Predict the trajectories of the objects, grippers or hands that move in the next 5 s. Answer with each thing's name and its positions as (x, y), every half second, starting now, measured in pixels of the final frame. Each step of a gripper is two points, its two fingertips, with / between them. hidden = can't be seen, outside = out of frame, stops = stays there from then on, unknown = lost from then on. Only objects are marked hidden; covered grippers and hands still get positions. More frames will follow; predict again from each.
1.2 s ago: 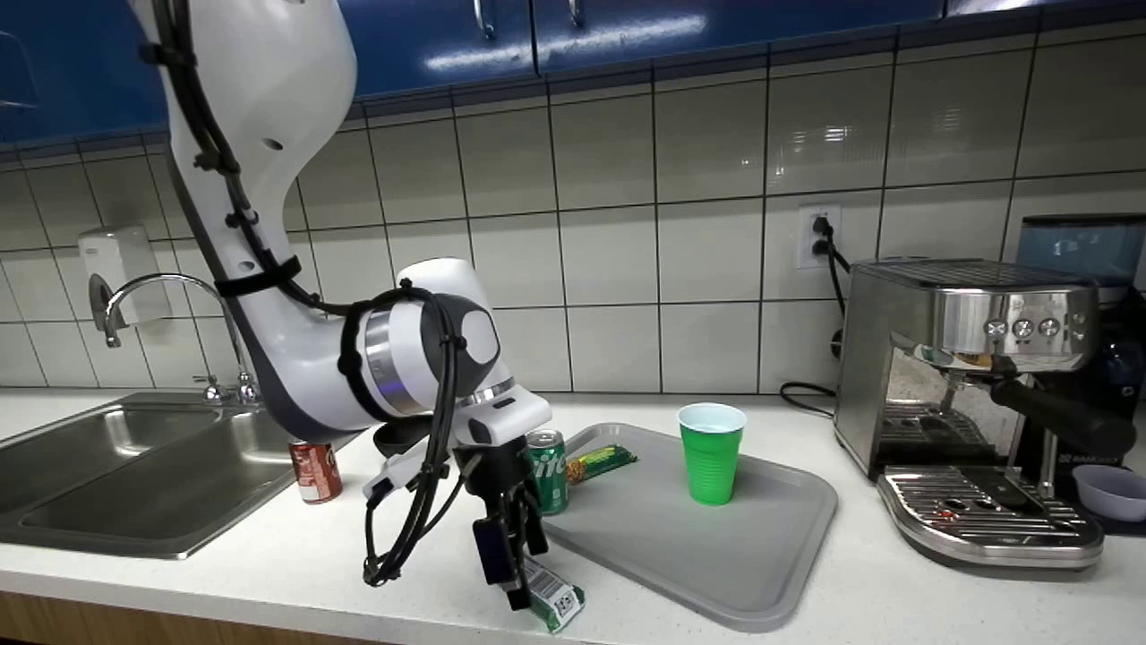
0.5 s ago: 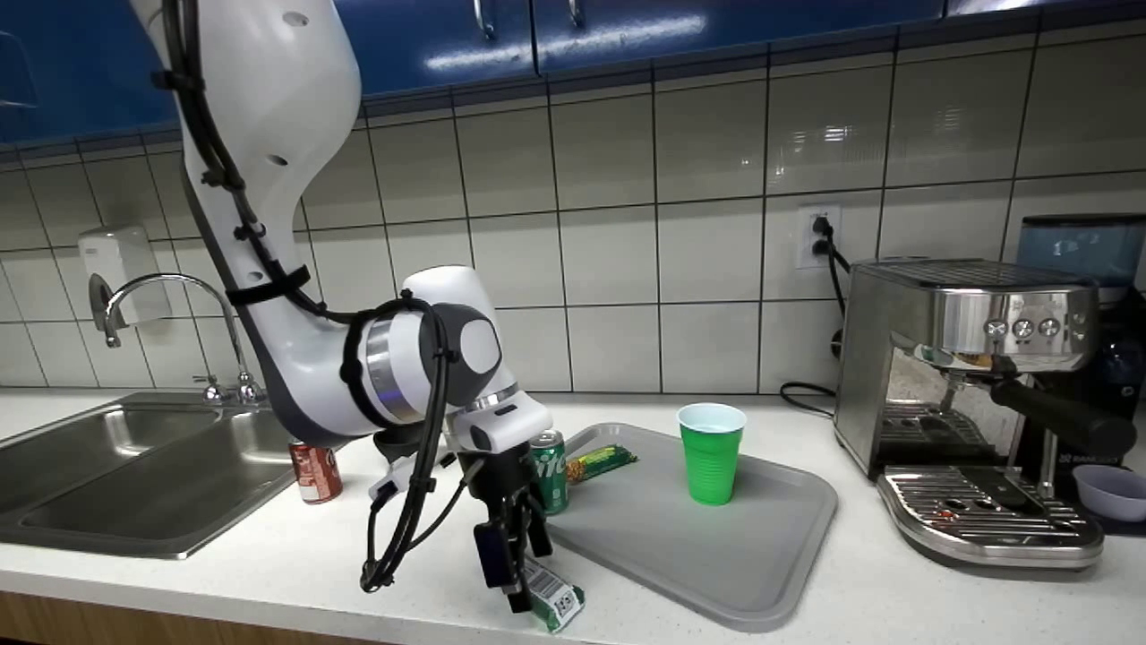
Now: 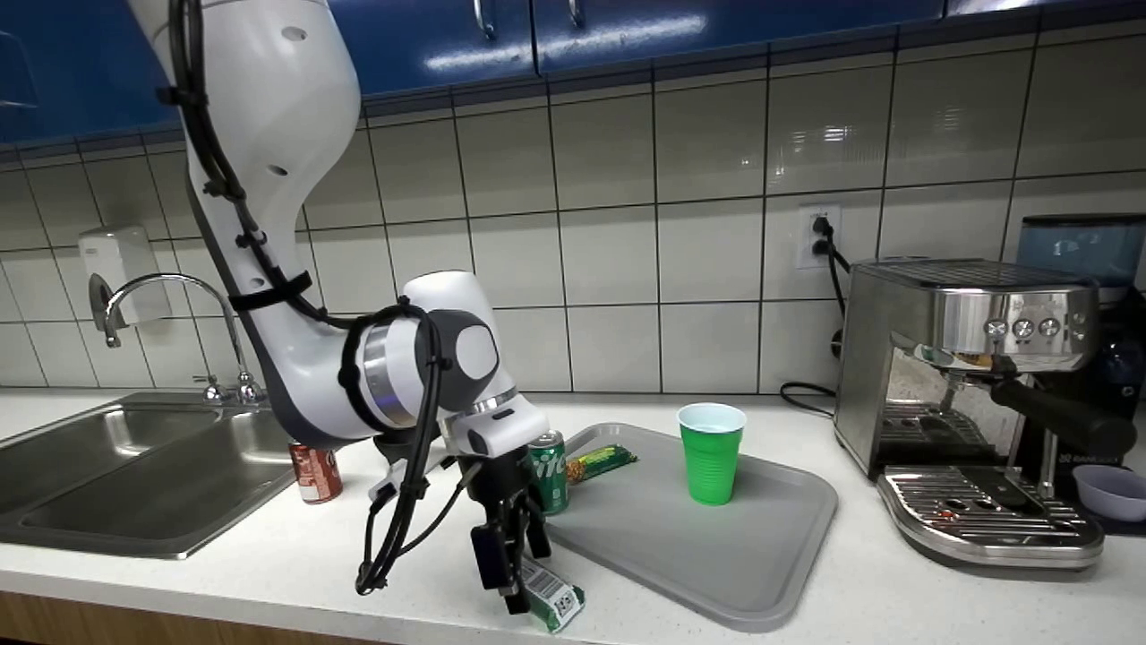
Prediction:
green and silver snack bar: (546, 591) (546, 582) (546, 572) (548, 559) (565, 532) (588, 499) (609, 487) (617, 494) (623, 504) (625, 510) (626, 515)
gripper: (524, 609)/(539, 558) (533, 595)/(541, 569) (537, 589)/(543, 569) (547, 574)/(552, 554) (565, 550)/(568, 531) (590, 512)/(589, 495) (616, 501)/(612, 485) (626, 508)/(620, 493) (633, 518)/(627, 502) (637, 523)/(630, 507) (639, 521)/(625, 486)

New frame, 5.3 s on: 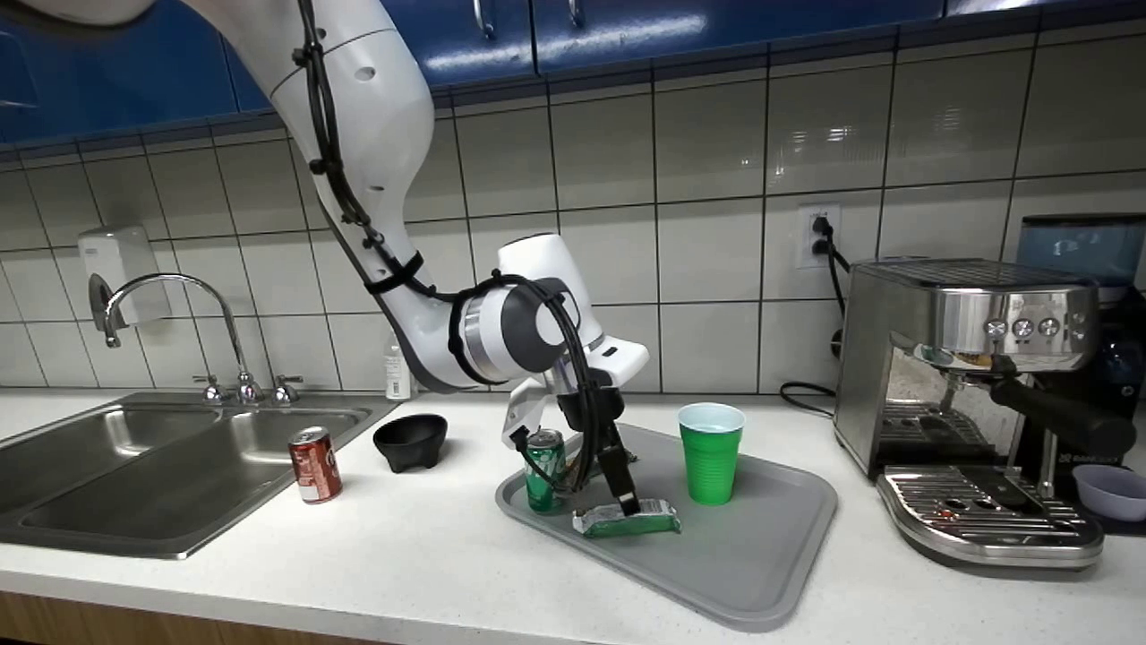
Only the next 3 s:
gripper: (635, 511)/(620, 476) (628, 483)/(612, 451) (605, 452)/(587, 423) (577, 425)/(554, 401) (536, 414)/(510, 392) (492, 407)/(459, 389) (454, 400)/(413, 387)

